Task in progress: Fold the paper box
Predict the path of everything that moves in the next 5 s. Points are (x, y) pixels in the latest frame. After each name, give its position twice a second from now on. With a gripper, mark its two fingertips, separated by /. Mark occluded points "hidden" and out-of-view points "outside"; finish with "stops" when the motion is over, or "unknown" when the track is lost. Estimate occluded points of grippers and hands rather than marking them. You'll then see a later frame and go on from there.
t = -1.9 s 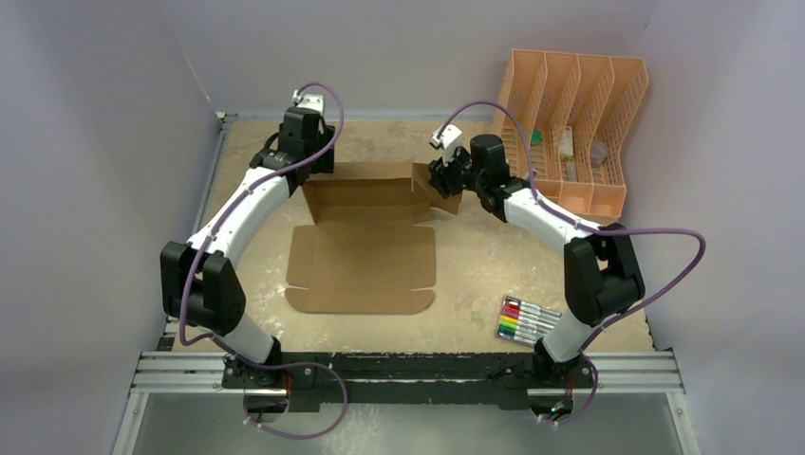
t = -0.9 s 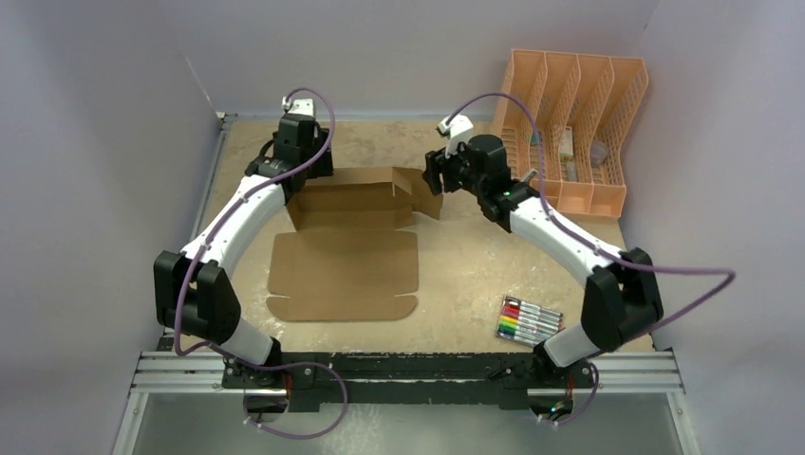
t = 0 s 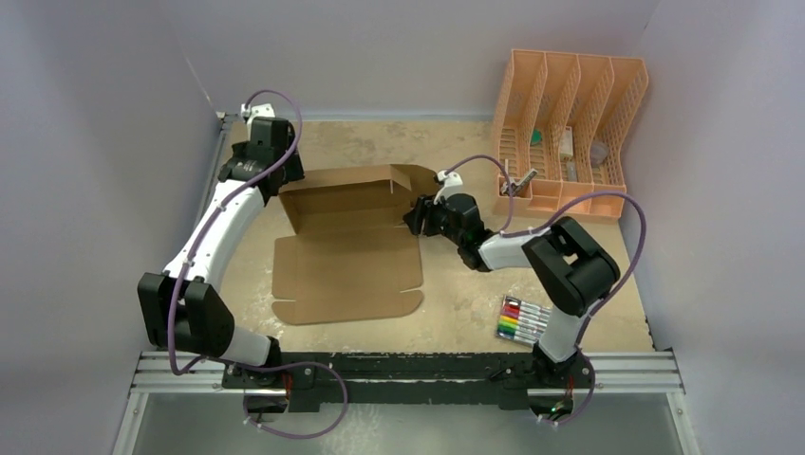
robot's left gripper: (258, 177)/(289, 170) (270, 181)/(299, 173) (277, 182)/(306, 173) (275, 183)/(304, 173) (275, 184)/(303, 174) (274, 184)/(303, 175) (273, 184)/(303, 175) (277, 185)/(306, 176) stops
robot's right gripper: (405, 214)/(421, 211) (400, 204)/(406, 203) (388, 208)/(391, 206) (386, 216)/(396, 207) (420, 224)/(432, 208) (425, 195)/(439, 175) (413, 189)/(426, 169) (404, 198)/(413, 184) (400, 188)/(407, 181) (397, 176)/(403, 172) (398, 181)/(405, 176)

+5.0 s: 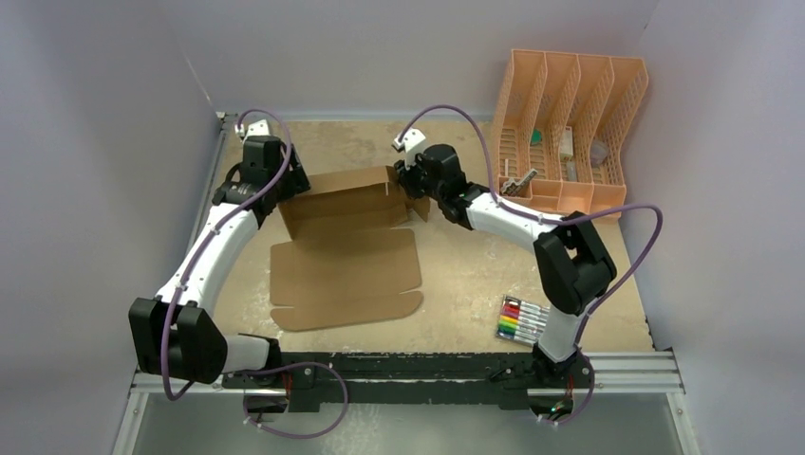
brown cardboard box: (347, 248) (348, 249) (351, 249) (349, 244) (334, 220) (331, 204) (330, 197) stops
robot's left gripper: (277, 191)/(304, 181) (275, 190)/(303, 180) (282, 190)/(308, 180) (281, 190)/(308, 181) (259, 174)/(294, 170) (319, 199)/(349, 210) (366, 215)/(391, 230) (369, 200)/(391, 207) (365, 192)/(381, 192) (361, 192)/(373, 188) (344, 177)/(362, 172)

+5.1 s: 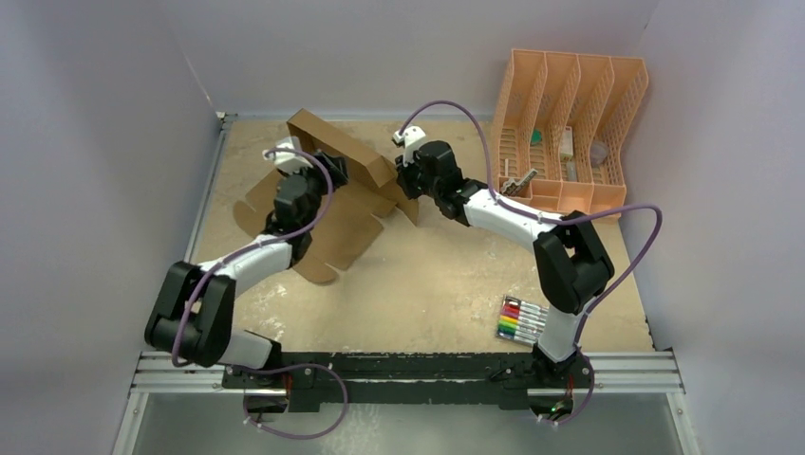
brown cardboard box: (324, 197) (322, 199) (322, 199) (337, 210) (369, 225) (373, 235) (373, 235) (356, 231) (346, 226) (343, 221) (343, 220)
robot's left gripper: (320, 163)/(343, 156) (271, 115)/(298, 104) (287, 118)/(310, 112) (289, 145)/(309, 135) (303, 185)/(325, 176) (301, 196)/(324, 188) (301, 195)/(325, 188) (289, 188)/(316, 182) (303, 188)/(335, 195) (362, 213)/(389, 227) (380, 206)/(408, 215)
robot's right gripper: (397, 180)/(399, 178) (395, 182)/(397, 181) (395, 183)/(396, 182) (407, 167)/(408, 166) (419, 156)/(421, 156) (416, 163)/(421, 161) (418, 164)/(419, 164) (419, 175)/(421, 175) stops

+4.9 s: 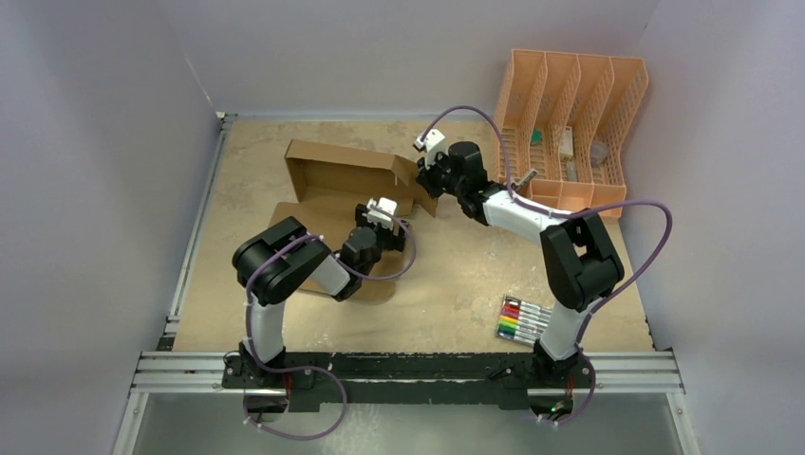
brown cardboard box: (343, 220) (342, 219) (337, 215) (333, 214) (334, 215) (345, 221) (345, 215) (324, 203) (327, 189) (328, 199) (345, 207)
robot's left gripper: (379, 211)/(406, 221) (384, 203)/(410, 211) (378, 211)/(403, 217) (385, 208)/(394, 209) (377, 202)/(380, 202) (392, 204)/(393, 204) (399, 205)/(400, 205) (389, 214)/(397, 213) (313, 178)/(337, 172) (306, 199)/(326, 192) (326, 219)/(344, 211)
robot's right gripper: (417, 179)/(417, 178) (416, 179)/(416, 179) (413, 190)/(413, 190) (411, 195)/(411, 195) (413, 195)/(413, 195) (414, 188)/(414, 188) (417, 185)/(417, 185) (412, 187)/(412, 187) (408, 187)/(408, 187) (407, 188)/(407, 188) (416, 181)/(416, 181)

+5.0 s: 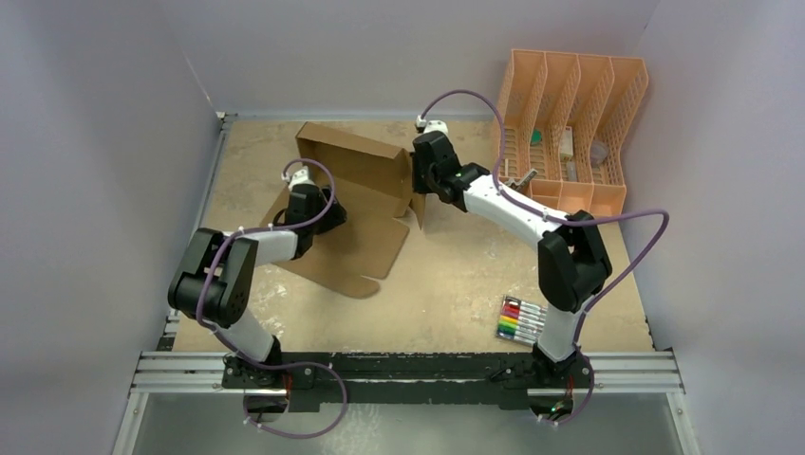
brown cardboard box: (346, 207) (366, 219) (371, 225) (371, 227) (371, 231) (376, 243) (381, 255) stops
robot's left gripper: (328, 220)/(346, 212) (358, 231)/(375, 224) (368, 230)/(385, 223) (330, 163)/(359, 158) (297, 155)/(329, 152) (305, 167)/(336, 169) (323, 166)/(352, 167) (359, 165)/(383, 167) (365, 173)/(389, 176) stops
robot's right gripper: (416, 181)/(416, 181) (417, 178)/(417, 178) (418, 181)/(418, 181) (419, 181)/(419, 181) (419, 181)/(419, 181) (411, 185)/(412, 185) (411, 190)/(412, 189) (411, 189)/(412, 189) (409, 194)/(413, 192) (419, 198)/(431, 185) (440, 191)/(448, 178)

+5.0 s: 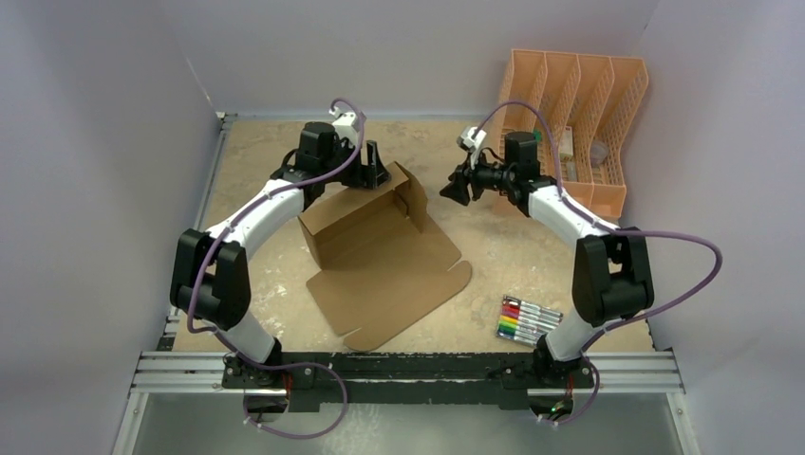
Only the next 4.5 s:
brown cardboard box: (381, 255) (383, 254) (385, 253) (392, 253) (397, 249) (393, 247) stops
robot's left gripper: (368, 173)/(390, 177) (374, 174)/(395, 176) (380, 178)/(399, 179) (382, 178)/(401, 178) (386, 176)/(403, 174) (389, 171)/(404, 167) (387, 170)/(402, 165) (361, 174)/(376, 165) (362, 165)/(375, 155) (383, 185)/(396, 175)
robot's right gripper: (439, 192)/(447, 179) (411, 211)/(419, 196) (404, 194)/(410, 187) (408, 185)/(409, 184) (405, 181)/(408, 178) (406, 176)/(407, 175) (410, 177)/(411, 177) (411, 183)/(412, 183) stops

